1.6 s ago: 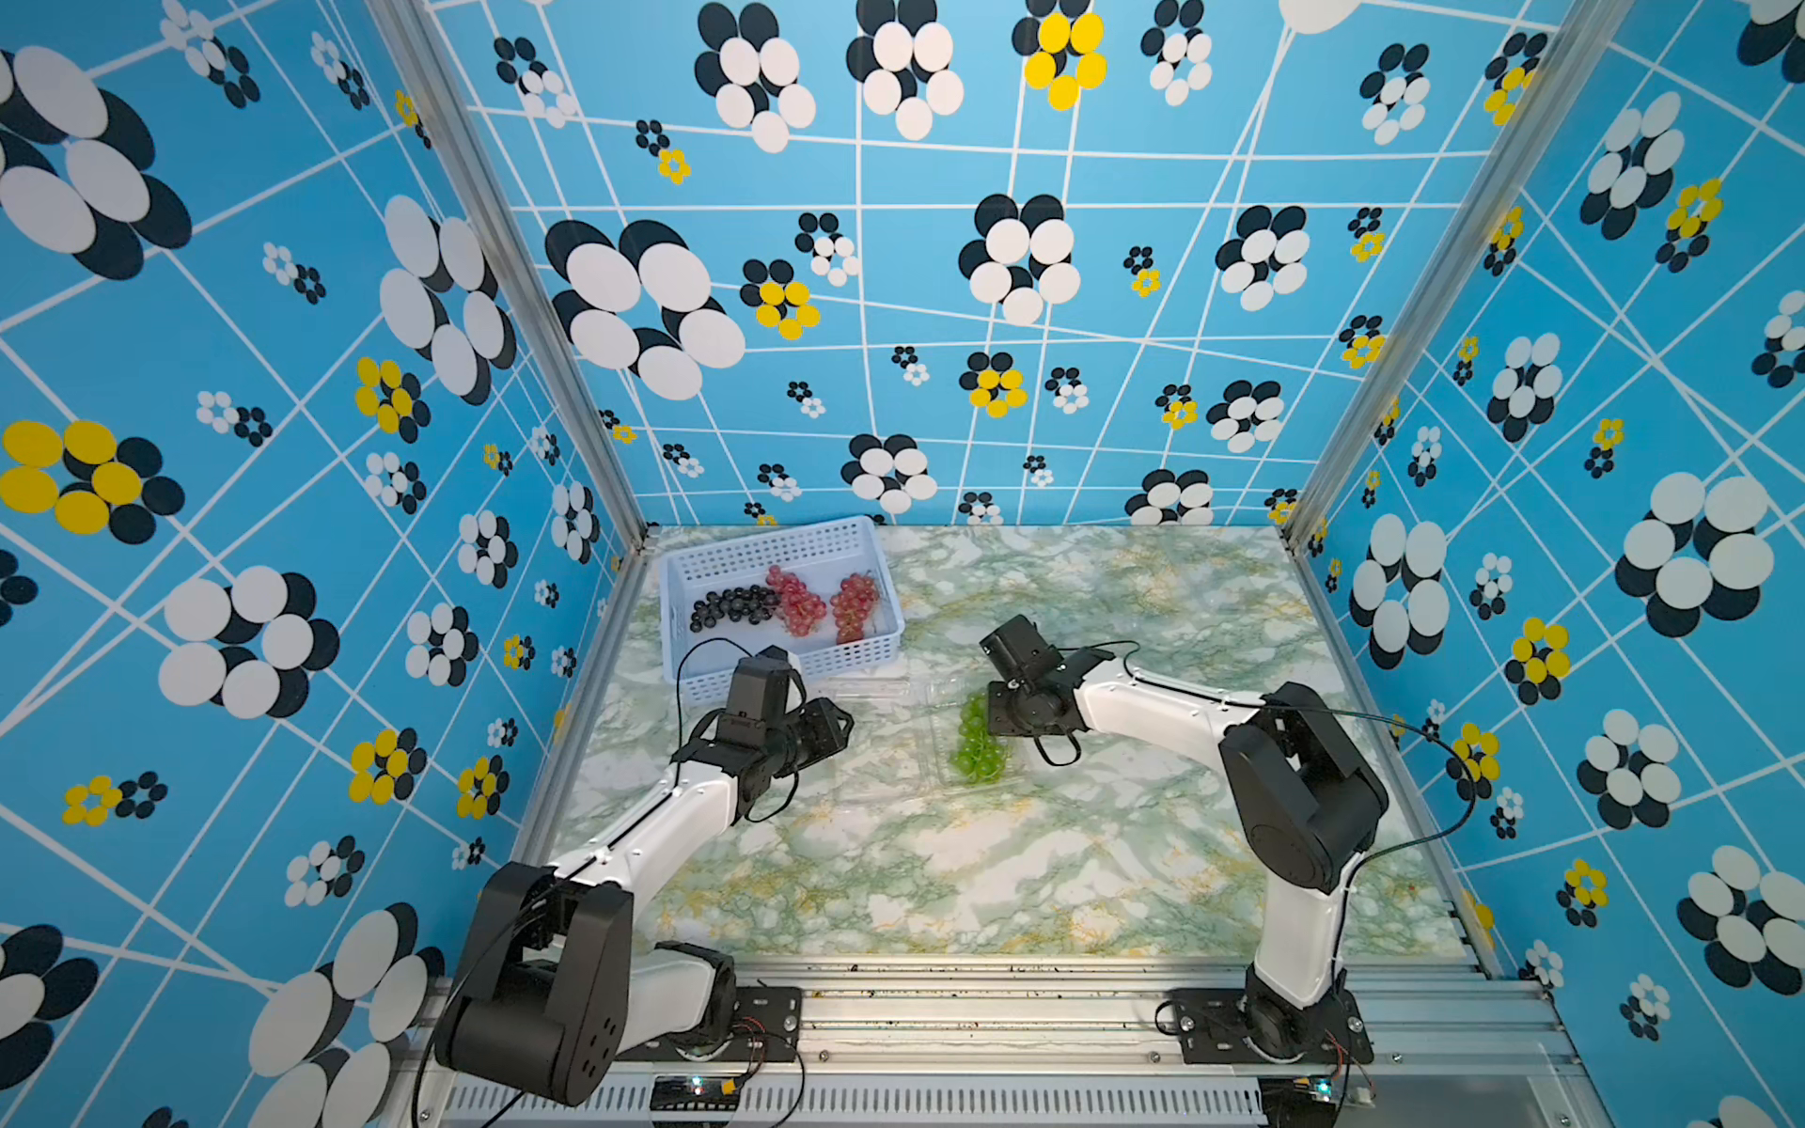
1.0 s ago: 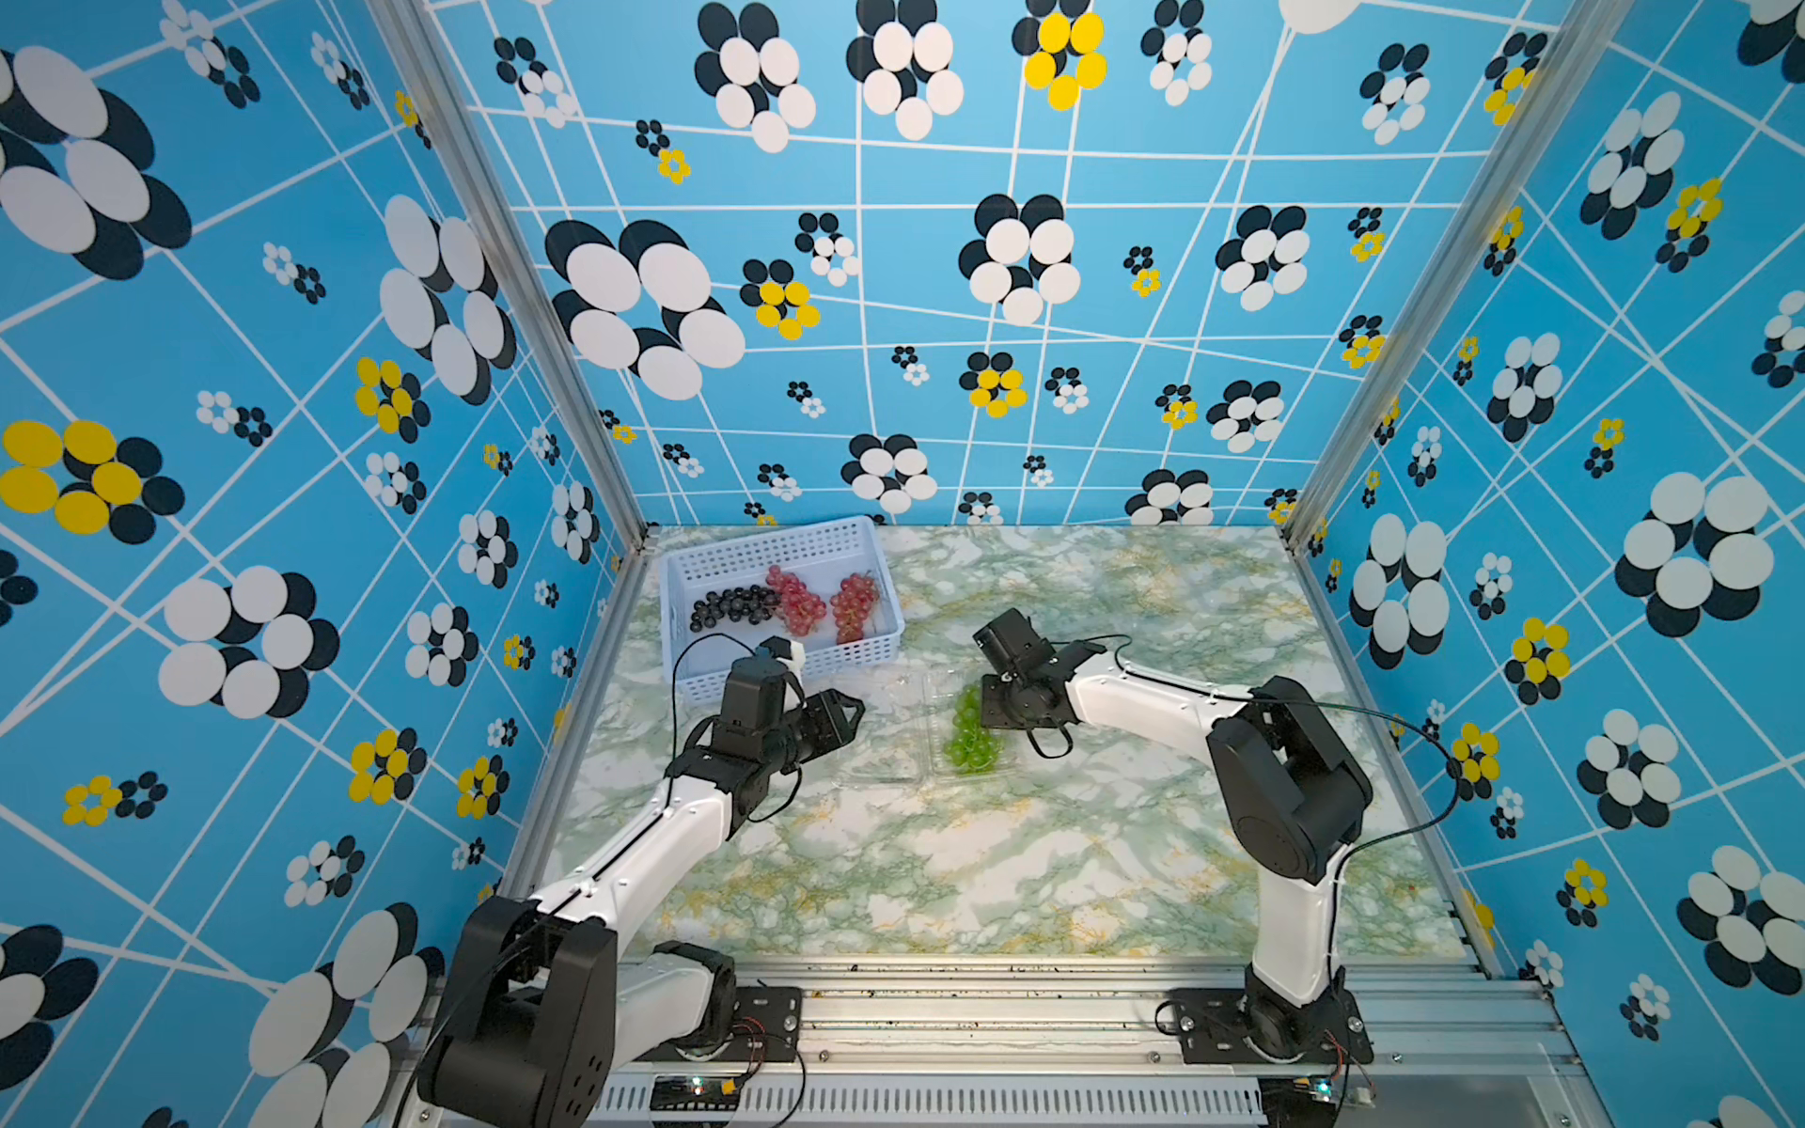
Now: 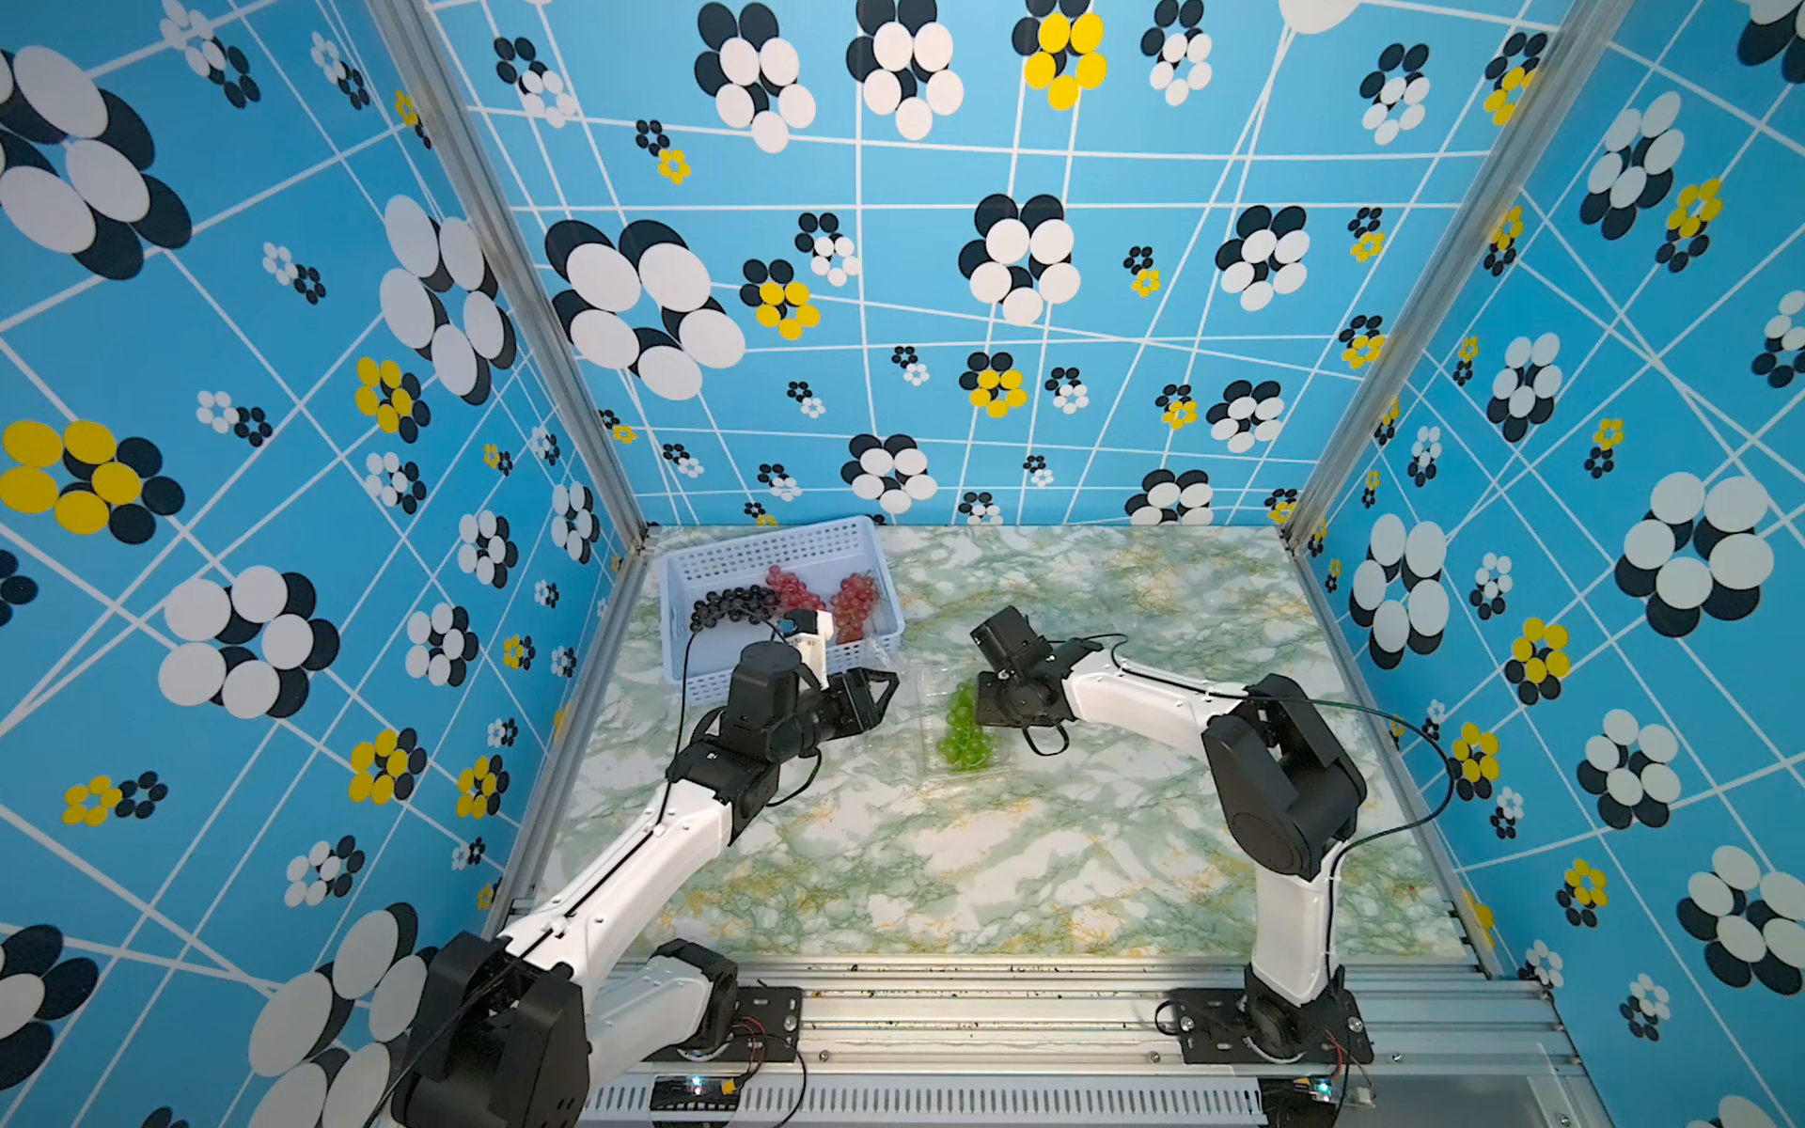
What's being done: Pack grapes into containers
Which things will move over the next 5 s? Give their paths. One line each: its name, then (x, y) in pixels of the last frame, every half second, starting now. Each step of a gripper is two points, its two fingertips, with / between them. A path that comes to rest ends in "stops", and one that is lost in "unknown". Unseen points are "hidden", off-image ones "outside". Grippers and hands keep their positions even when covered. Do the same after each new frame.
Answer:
green grape bunch: (965, 730) (960, 730) (958, 731) (965, 736) (969, 739) (964, 739) (957, 739) (952, 739) (942, 736) (931, 733) (924, 731)
clear plastic clamshell container: (934, 722) (941, 722) (950, 723) (959, 728) (967, 733) (967, 736) (960, 736) (955, 736) (945, 735) (934, 732) (929, 728)
robot's left gripper: (870, 687)/(898, 680) (904, 683)/(932, 679) (936, 692)/(963, 691) (943, 687)/(969, 684) (955, 704)/(981, 701) (960, 715)/(986, 712) (956, 714)/(982, 712) (936, 710)/(963, 706) (913, 703)/(944, 697) (876, 701)/(928, 688) (892, 704)/(941, 681)
robot's right gripper: (996, 709)/(997, 709) (982, 711)/(983, 711) (982, 714)/(987, 715) (989, 712)/(1007, 717) (1003, 699)/(1029, 708) (1011, 690)/(1057, 709) (998, 719)/(1042, 736) (989, 712)/(1031, 728) (968, 714)/(996, 725) (934, 694)/(959, 705) (942, 696)/(968, 707)

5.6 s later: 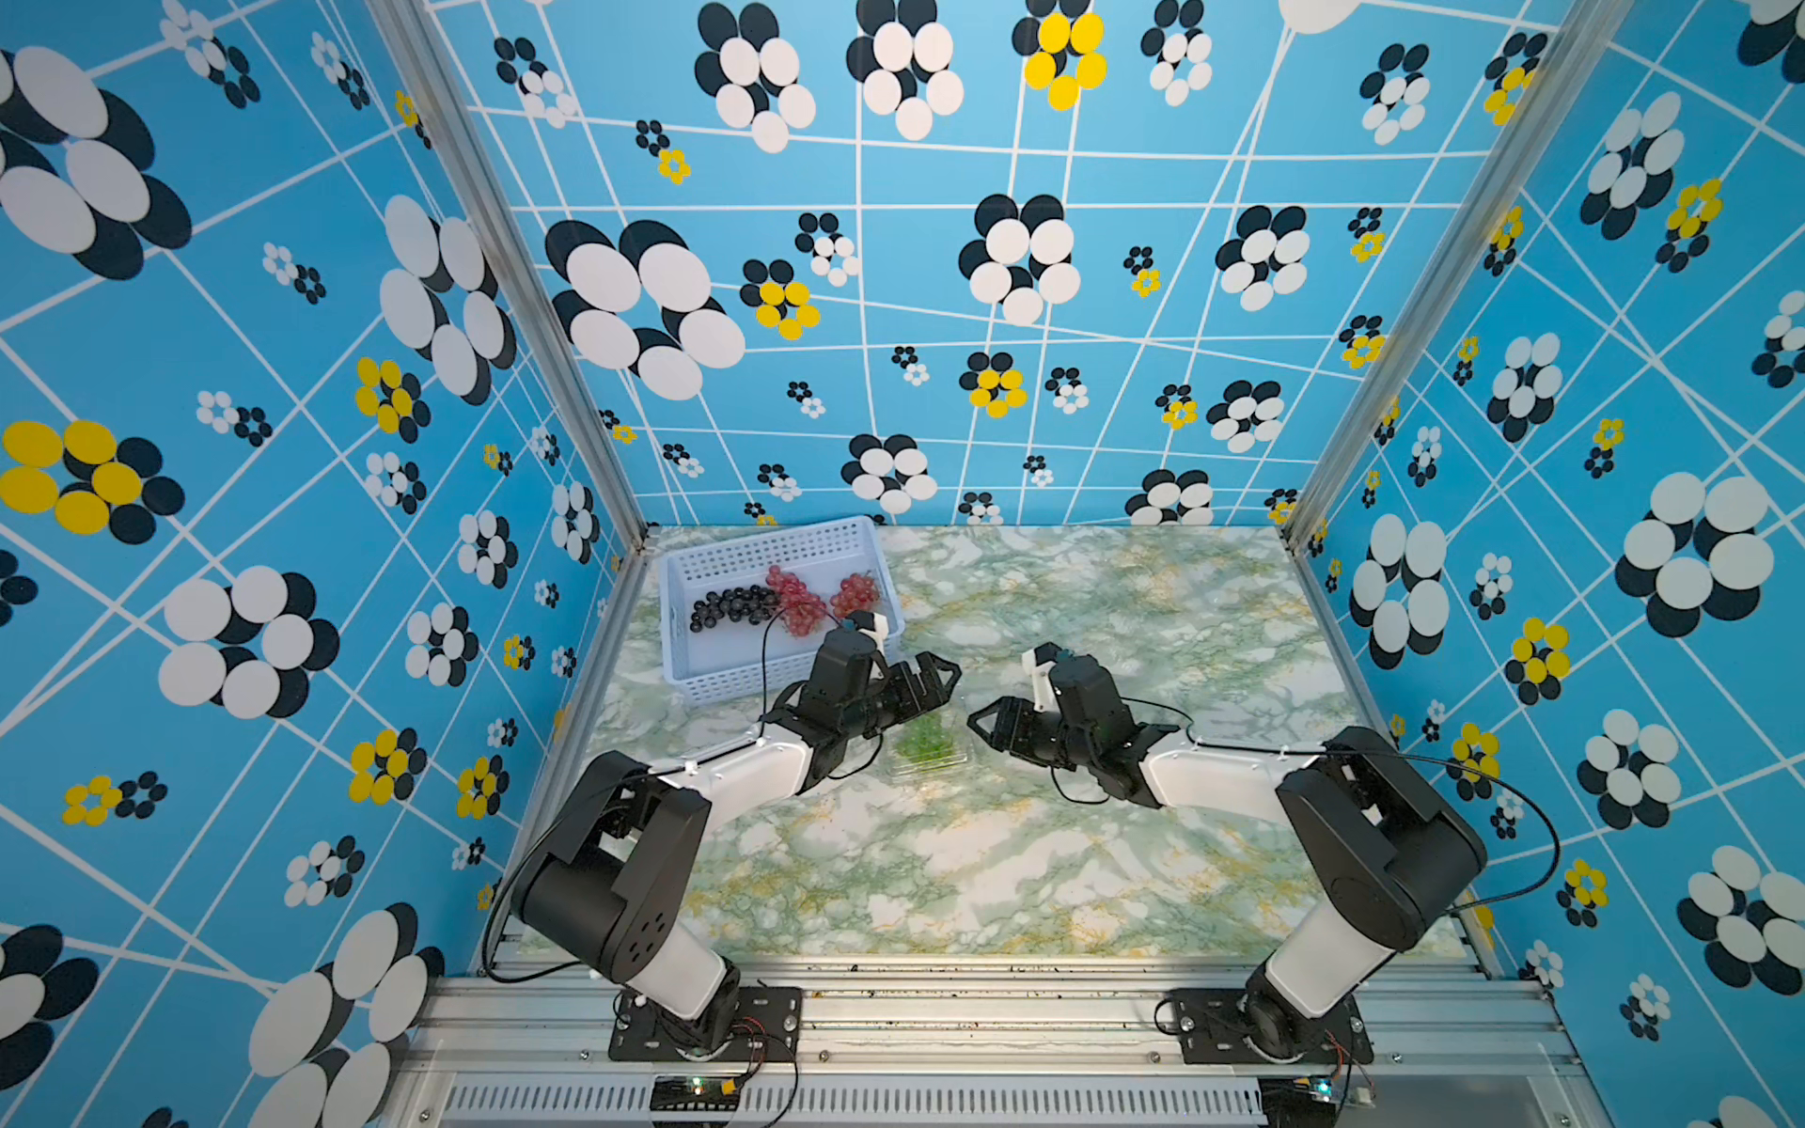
robot's left gripper: (911, 695)/(959, 672) (912, 693)/(961, 670) (913, 690)/(963, 669) (912, 691)/(962, 670) (912, 690)/(961, 669) (912, 690)/(961, 669) (912, 690)/(961, 669) (912, 690)/(961, 669) (909, 688)/(958, 668) (877, 668)/(929, 648) (847, 702)/(898, 677)
robot's right gripper: (969, 721)/(995, 731) (984, 749)/(1004, 758) (978, 751)/(993, 757) (971, 754)/(982, 759) (966, 754)/(974, 758) (962, 759)/(970, 763) (958, 760)/(964, 763) (957, 760)/(960, 762) (955, 759)/(964, 764) (972, 693)/(1009, 707) (939, 697)/(976, 709)

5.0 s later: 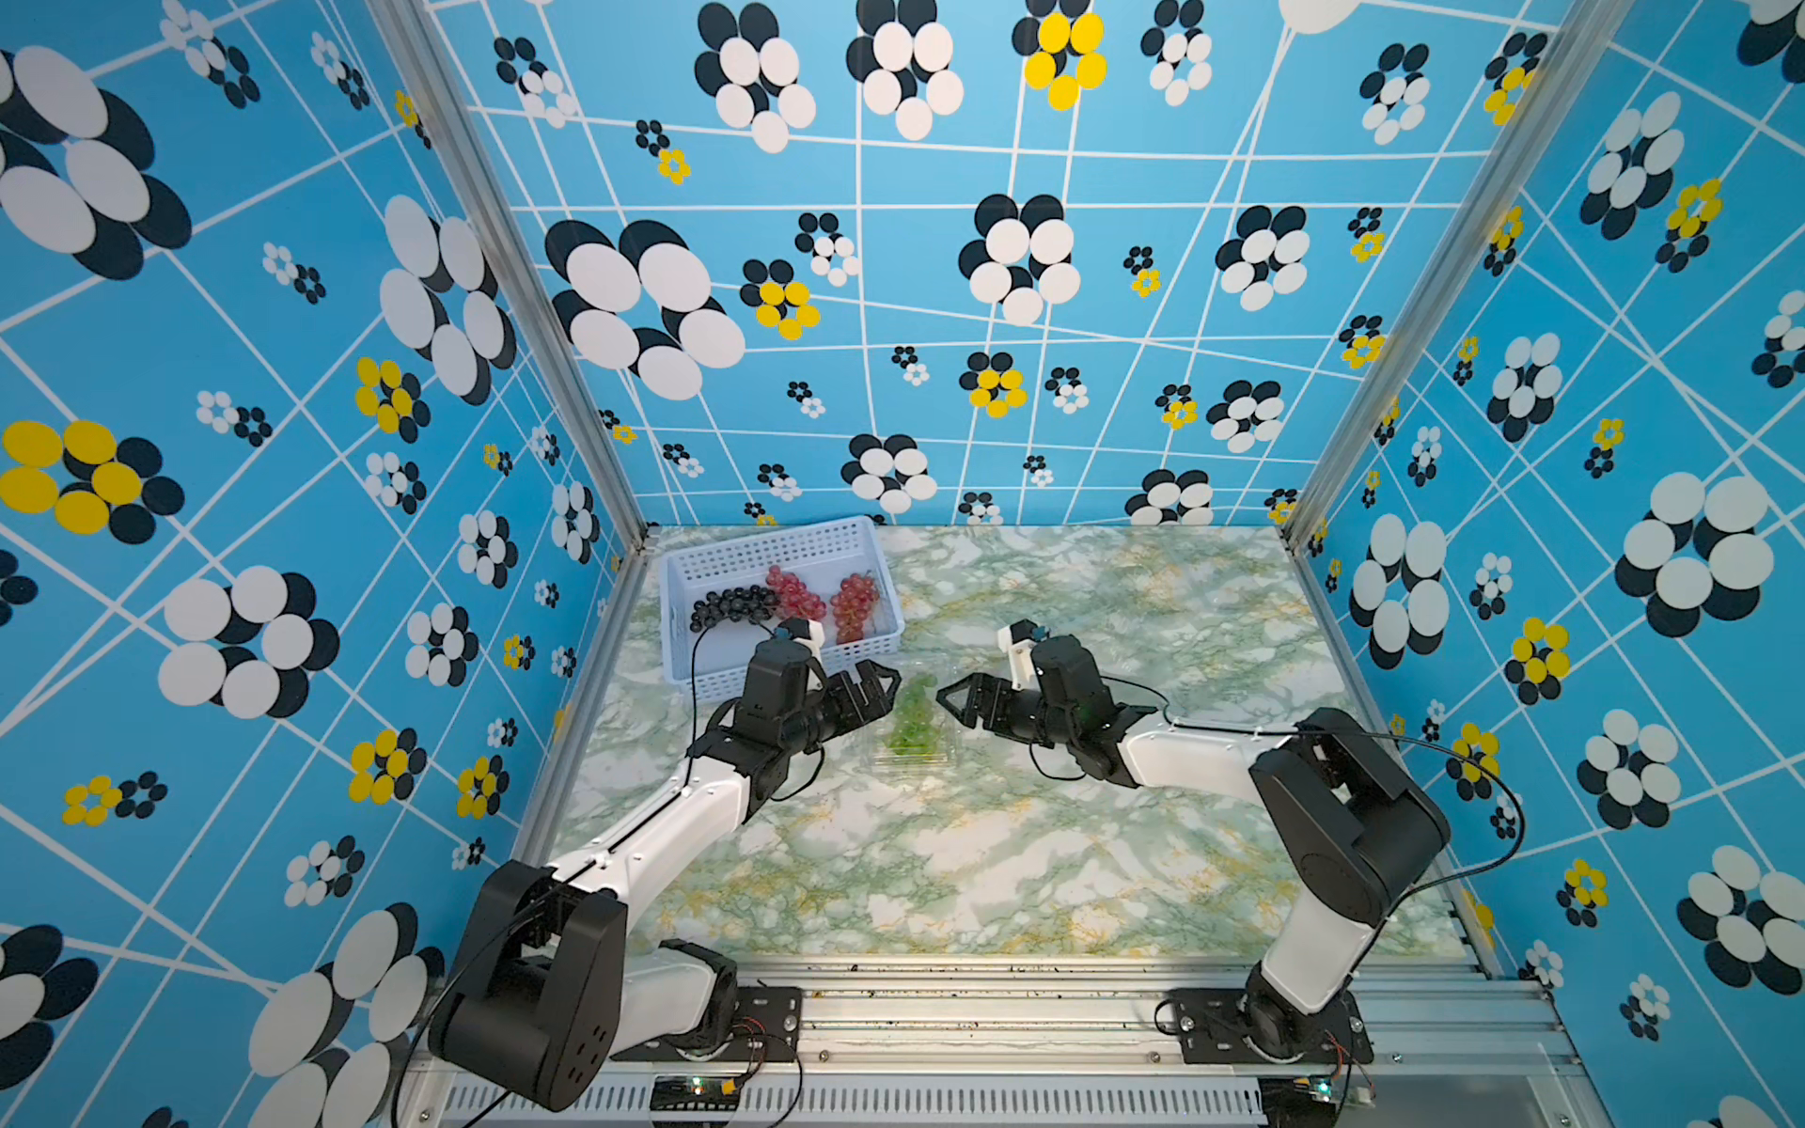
green grape bunch: (914, 725) (888, 722) (879, 727) (877, 728) stops
clear plastic clamshell container: (914, 725) (888, 722) (879, 727) (877, 728) stops
robot's right gripper: (939, 697)/(976, 709) (891, 730)/(923, 740) (933, 673)/(969, 689) (943, 674)/(968, 689) (935, 667)/(951, 678) (932, 670)/(943, 679) (930, 670)/(936, 675) stops

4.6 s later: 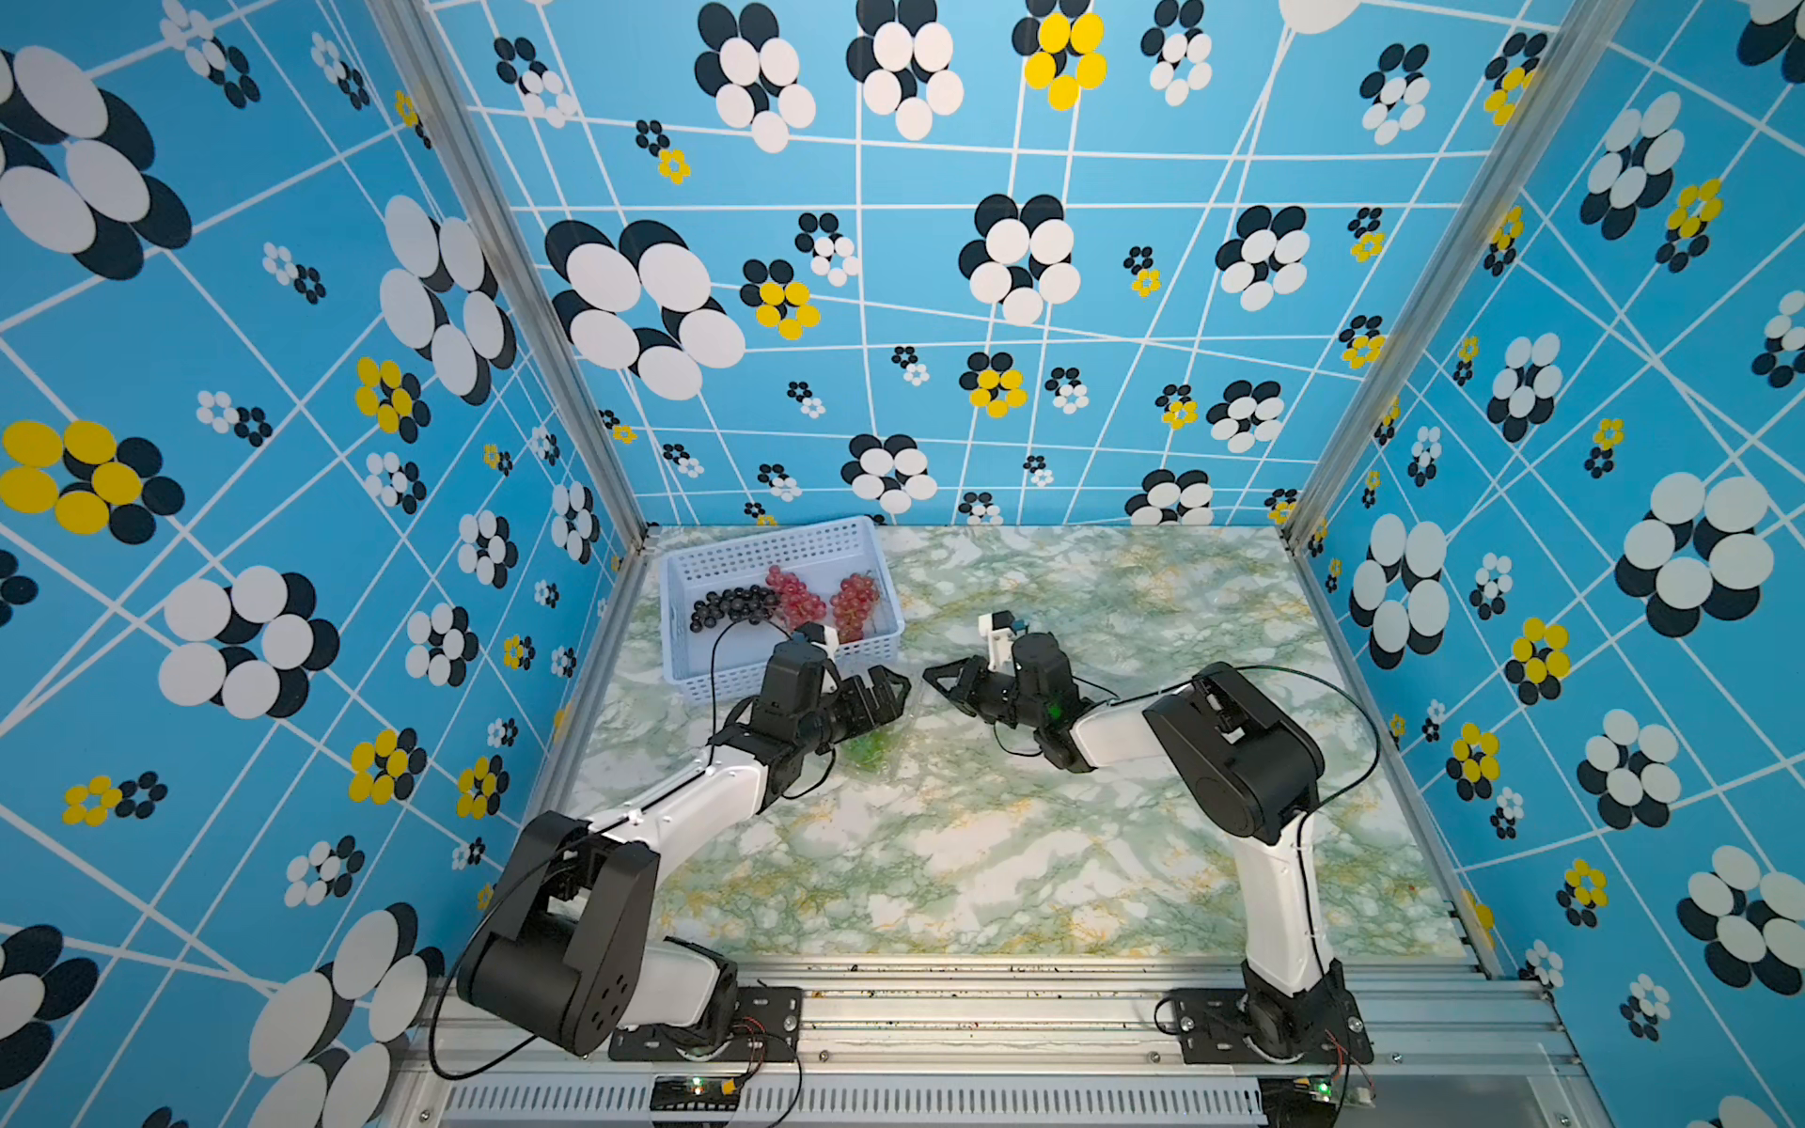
green grape bunch: (866, 733) (863, 733) (854, 737) (847, 738) (854, 733) (871, 724) (926, 707) (976, 685) (981, 679) (981, 677) (960, 645)
clear plastic clamshell container: (866, 733) (863, 733) (854, 737) (847, 738) (854, 733) (871, 724) (926, 707) (976, 685) (981, 679) (981, 677) (960, 645)
robot's left gripper: (856, 708)/(908, 685) (855, 706)/(907, 684) (851, 704)/(902, 680) (836, 704)/(888, 680) (785, 713)/(842, 681) (810, 759)/(867, 730) (888, 708)/(945, 689) (942, 672)/(996, 654) (876, 617)/(929, 593) (839, 669)/(893, 640) (806, 684)/(858, 650)
robot's right gripper: (925, 674)/(928, 677) (921, 678)/(925, 681) (909, 684)/(912, 686) (917, 680)/(932, 691) (926, 663)/(967, 683) (955, 674)/(1000, 695) (966, 683)/(1012, 703) (1005, 678)/(1052, 703) (1017, 699)/(1068, 723) (973, 727)/(1022, 758) (938, 649)/(978, 689)

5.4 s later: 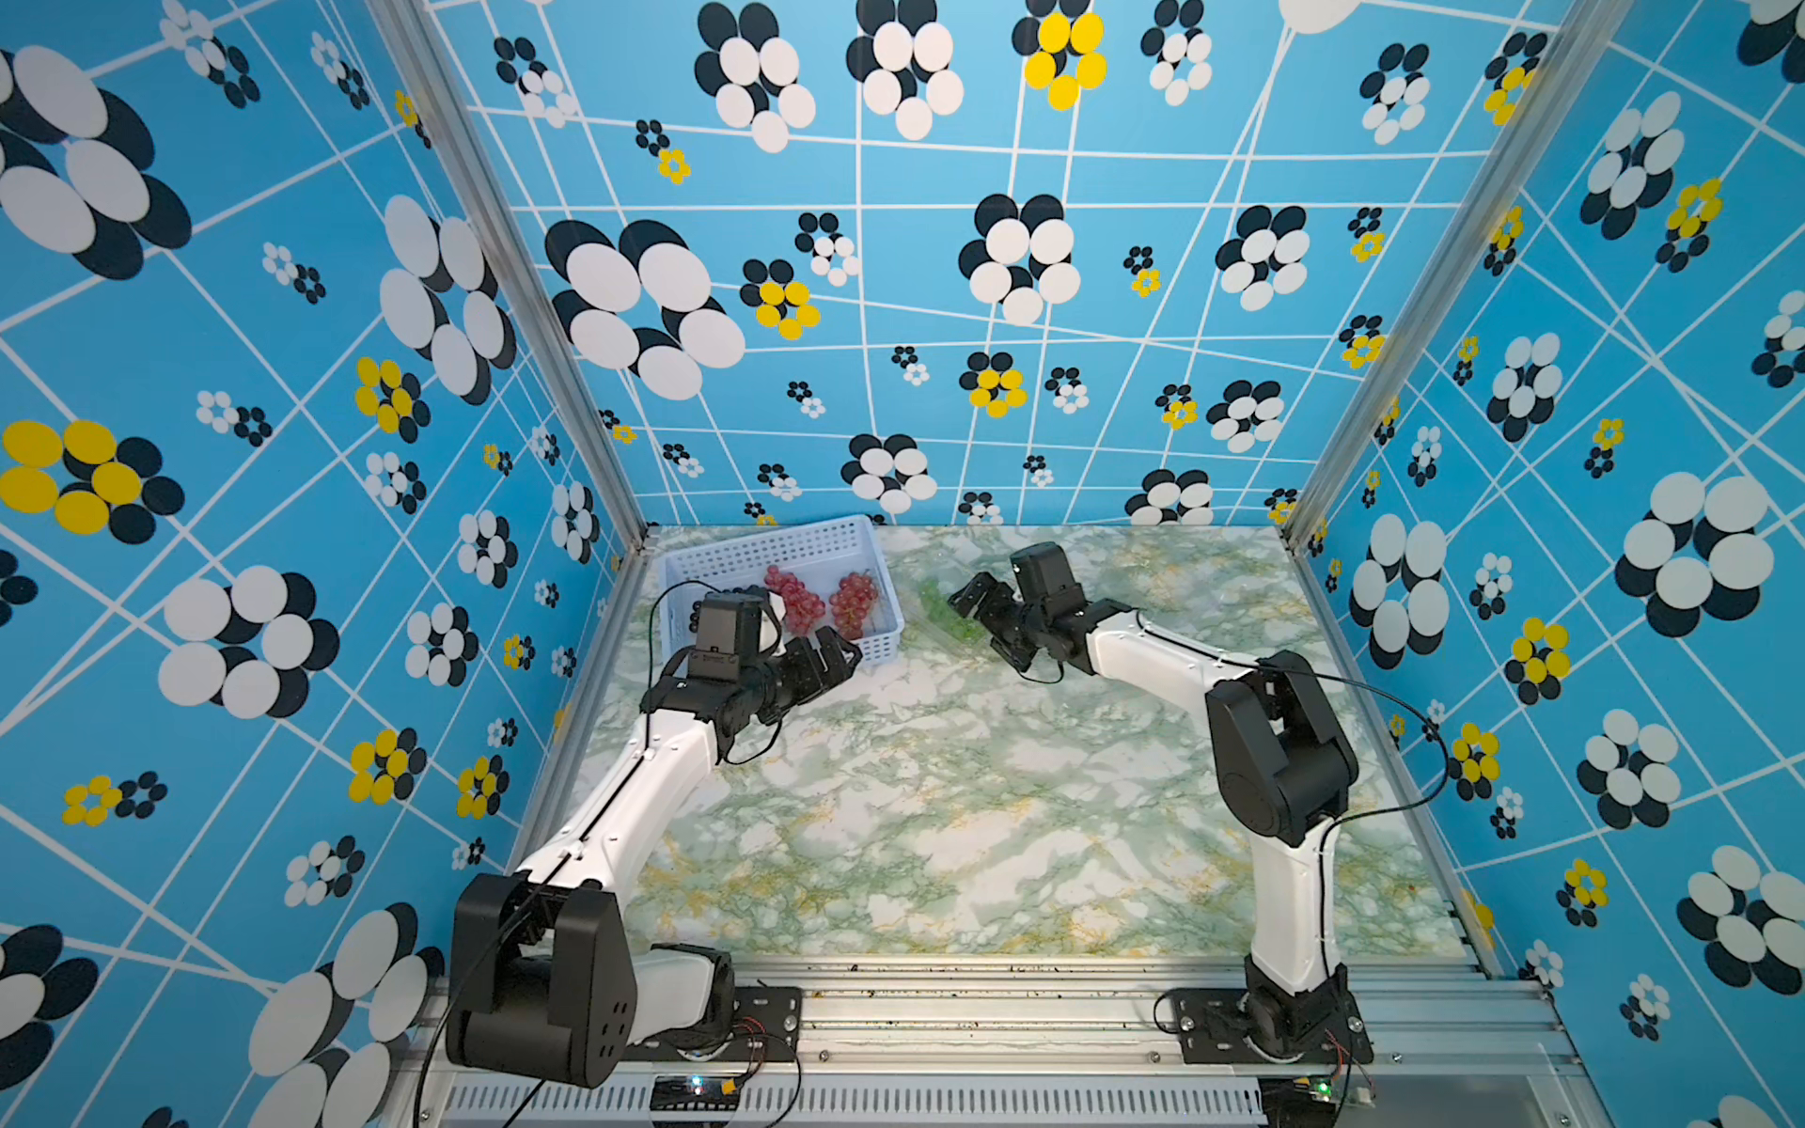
empty clear clamshell container: hidden hidden hidden (1072, 649) (1069, 640) (1065, 623) (1063, 616) (1064, 612) (1065, 618) (1033, 648) (980, 685)
robot's left gripper: (807, 686)/(859, 653) (839, 679)/(892, 651) (853, 681)/(906, 655) (856, 685)/(909, 659) (861, 687)/(914, 662) (899, 698)/(950, 673) (945, 704)/(992, 677) (945, 661)/(992, 633) (943, 645)/(988, 617) (873, 573)/(919, 545) (813, 659)/(861, 626)
robot's right gripper: (950, 601)/(991, 640) (1040, 588)/(1088, 629) (1061, 598)/(1100, 633) (1067, 623)/(1089, 643) (1072, 622)/(1080, 630) (1069, 599)/(1072, 604) (1063, 588)/(1067, 593) (1064, 579)/(1068, 584) (1069, 588)/(1073, 593) (1032, 626)/(1036, 632) (951, 691)/(959, 695)

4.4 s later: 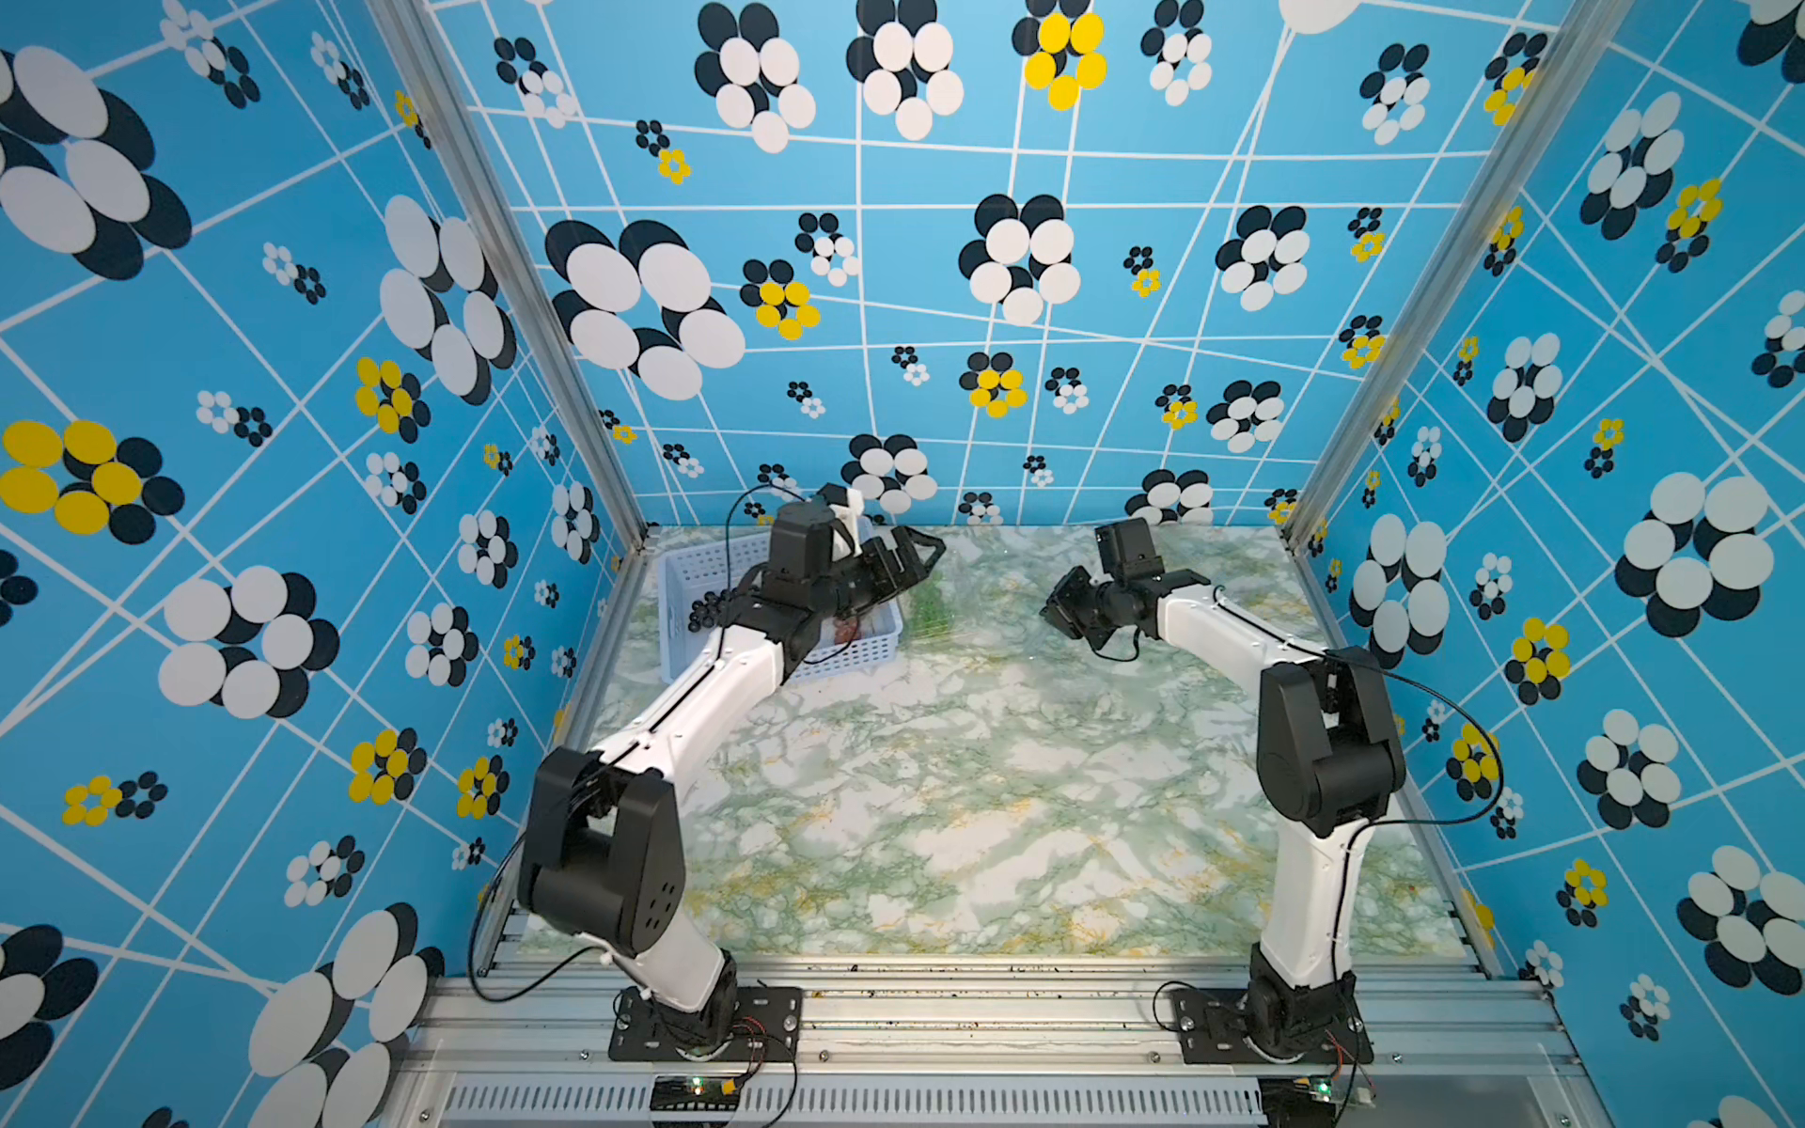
empty clear clamshell container: (1043, 640) (990, 678) (947, 709) stops
robot's left gripper: (897, 575)/(943, 546) (820, 648)/(867, 616) (793, 671)/(844, 633) (777, 662)/(826, 621) (771, 642)/(819, 600) (768, 631)/(812, 588) (772, 641)/(815, 600) (774, 632)/(815, 593) (778, 602)/(813, 563) (753, 605)/(784, 563) (722, 615)/(751, 570)
robot's right gripper: (1042, 611)/(1046, 616) (965, 677)/(972, 680) (931, 698)/(948, 706) (929, 704)/(971, 719) (912, 620)/(970, 629) (889, 565)/(949, 561) (888, 575)/(947, 568) (898, 577)/(956, 571) (912, 603)/(968, 601) stops

